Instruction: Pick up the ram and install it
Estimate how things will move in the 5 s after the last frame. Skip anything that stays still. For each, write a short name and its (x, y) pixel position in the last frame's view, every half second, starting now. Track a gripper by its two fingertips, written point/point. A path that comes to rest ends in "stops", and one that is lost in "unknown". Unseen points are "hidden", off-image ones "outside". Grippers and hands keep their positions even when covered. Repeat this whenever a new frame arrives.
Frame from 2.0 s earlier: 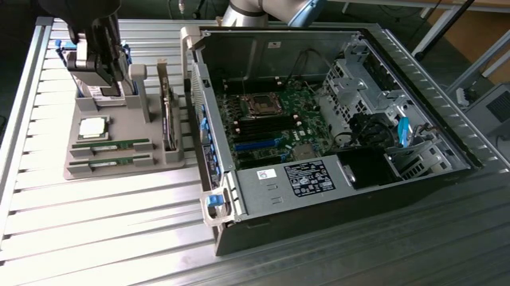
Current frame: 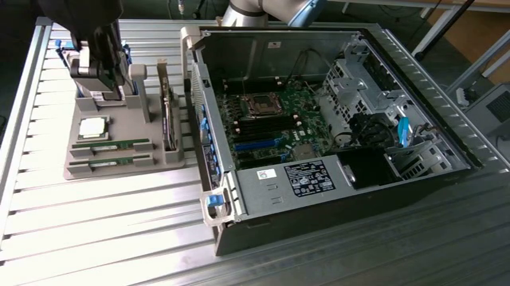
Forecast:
black robot gripper: (118, 100)/(120, 84) (118, 101)/(120, 85) (119, 102)/(121, 86) (119, 103)/(121, 87) (120, 104)/(122, 88) (120, 105)/(122, 89) (120, 106)/(122, 90) stops

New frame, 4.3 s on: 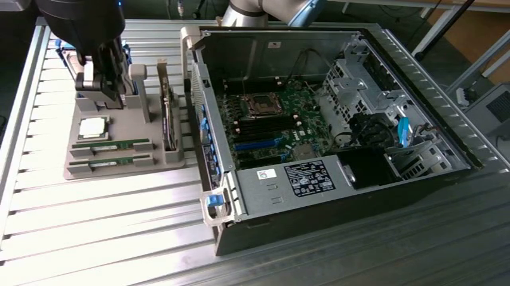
black robot gripper: (120, 109)/(122, 93) (120, 110)/(122, 94) (120, 111)/(122, 95) (120, 112)/(121, 96) (120, 113)/(121, 97) (118, 114)/(120, 99) (117, 116)/(119, 100) (116, 118)/(118, 102) (115, 119)/(117, 103) stops

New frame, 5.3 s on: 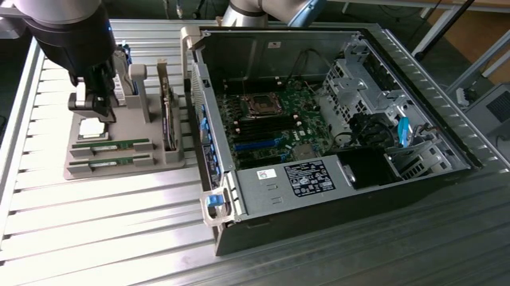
black robot gripper: (112, 122)/(115, 106) (112, 123)/(114, 107) (111, 123)/(114, 108) (111, 124)/(113, 108) (109, 125)/(112, 109) (108, 126)/(110, 110) (105, 129)/(107, 113) (103, 131)/(106, 115) stops

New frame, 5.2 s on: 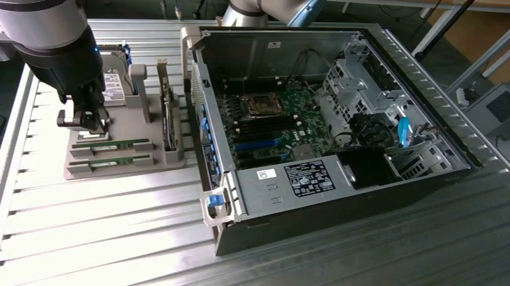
black robot gripper: (102, 133)/(105, 118) (102, 135)/(104, 119) (101, 136)/(104, 120) (101, 137)/(104, 122) (100, 139)/(104, 123) (101, 142)/(104, 125) (102, 145)/(104, 129) (104, 150)/(106, 133) (106, 154)/(109, 138) (108, 156)/(110, 140) (109, 158)/(110, 142)

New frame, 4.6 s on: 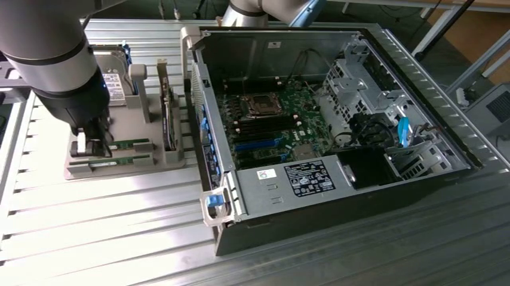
black robot gripper: (108, 156)/(110, 141) (109, 158)/(110, 142) (110, 160)/(112, 144) (111, 161)/(112, 145) (111, 162)/(113, 146) (112, 164)/(113, 148) (112, 164)/(113, 148) (112, 165)/(114, 149) (112, 165)/(114, 149) (113, 166)/(115, 151) (113, 165)/(115, 154)

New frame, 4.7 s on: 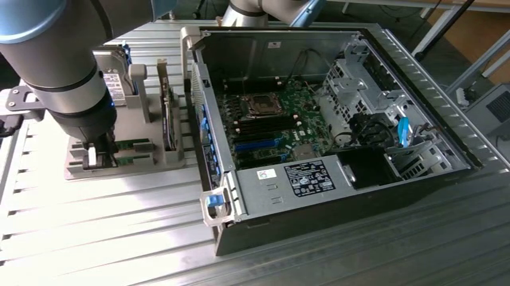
green RAM stick: (110, 162) (110, 162) (110, 161) (109, 160) (109, 158) (109, 156) (108, 154) (107, 152) stops
black robot gripper: (113, 167)/(115, 152) (114, 164)/(115, 156) (114, 162)/(115, 158) (113, 160)/(115, 156) (112, 158)/(114, 155) (112, 156)/(113, 153) (111, 155)/(113, 151) (111, 153)/(113, 149) stops

